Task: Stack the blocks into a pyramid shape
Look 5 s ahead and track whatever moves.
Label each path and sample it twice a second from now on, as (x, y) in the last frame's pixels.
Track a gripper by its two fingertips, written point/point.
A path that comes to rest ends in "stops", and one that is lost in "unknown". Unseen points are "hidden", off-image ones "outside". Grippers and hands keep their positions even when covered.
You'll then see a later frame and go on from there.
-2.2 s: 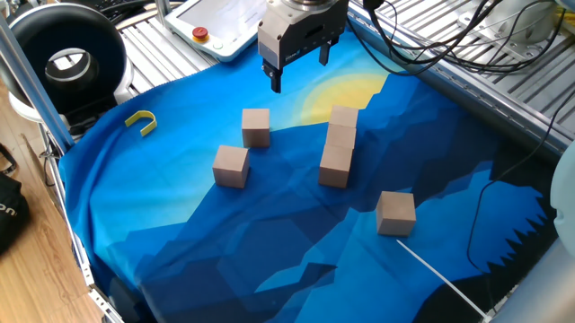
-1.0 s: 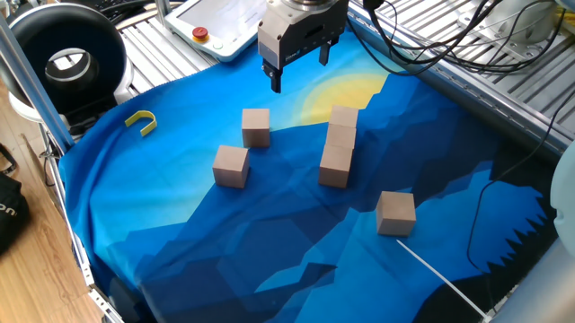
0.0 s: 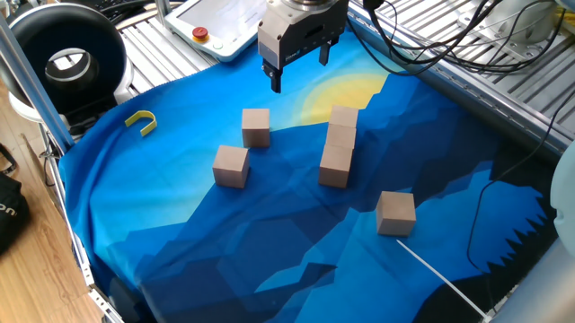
robot gripper: (277, 92)/(323, 64) (275, 88)/(318, 66) (272, 84)/(311, 69) (279, 81)/(303, 71) (288, 76)/(293, 74) (289, 77)/(294, 75) (290, 77)/(294, 75) (287, 78)/(292, 76) (279, 83)/(283, 80) (278, 98)/(282, 95) (280, 116)/(282, 113)

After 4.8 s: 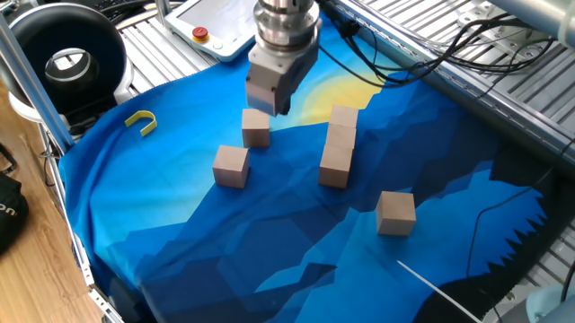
robot gripper: (282, 114)/(285, 110) (276, 119)/(278, 116) (279, 118)/(280, 115) (277, 121)/(278, 118) (275, 126)/(277, 122) (275, 128)/(277, 124) (273, 126)/(275, 122) (241, 118)/(243, 114) (214, 115)/(217, 111) (209, 117)/(212, 113) (209, 118)/(212, 114)

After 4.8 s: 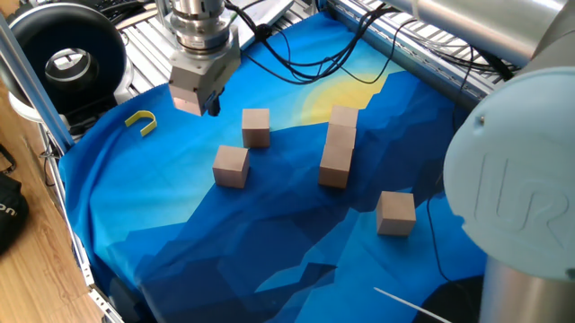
robot gripper: (213, 116)/(216, 112) (203, 121)/(206, 117) (194, 126)/(197, 123) (191, 131)/(194, 127) (190, 131)/(193, 127) (189, 128)/(192, 125) (184, 125)/(187, 122) (179, 122)/(182, 118) (175, 123)/(177, 119) (165, 134)/(168, 130) (172, 152)/(174, 148)

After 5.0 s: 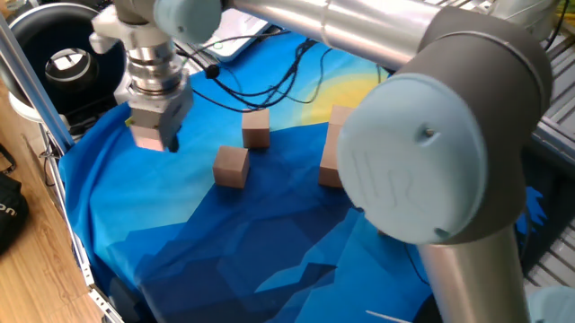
robot gripper: (172, 152)/(174, 148) (195, 140)/(199, 131) (201, 150)/(211, 119) (208, 166)/(222, 127) (214, 179)/(229, 141) (217, 183)/(231, 144) (221, 183)/(234, 145) (224, 183)/(238, 146) (226, 181)/(238, 149) (227, 176)/(237, 149) (227, 168)/(238, 142)

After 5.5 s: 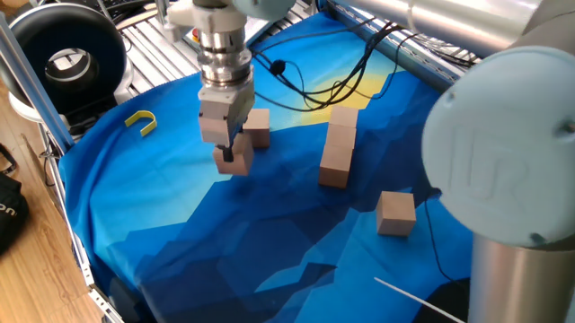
wooden cube: (234, 154) (246, 162) stops
robot gripper: (228, 161)/(239, 134) (233, 151)/(243, 130) (237, 145)/(242, 138) (232, 140)/(235, 136) (209, 134)/(213, 131) (191, 135)/(195, 132) (186, 136)/(190, 134) (201, 126)/(204, 123) (226, 112)/(229, 109) (245, 105)/(248, 101) (252, 106)/(256, 98)

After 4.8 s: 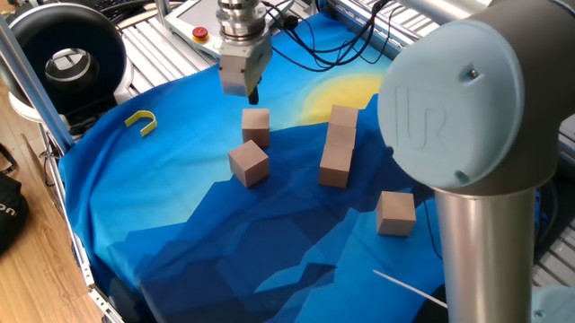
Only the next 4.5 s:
robot gripper: (252, 104)/(254, 100) (252, 109)/(258, 93) (251, 121)/(261, 96) (251, 131)/(263, 100) (253, 137)/(263, 107) (250, 142)/(261, 111) (249, 145)/(260, 113) stops

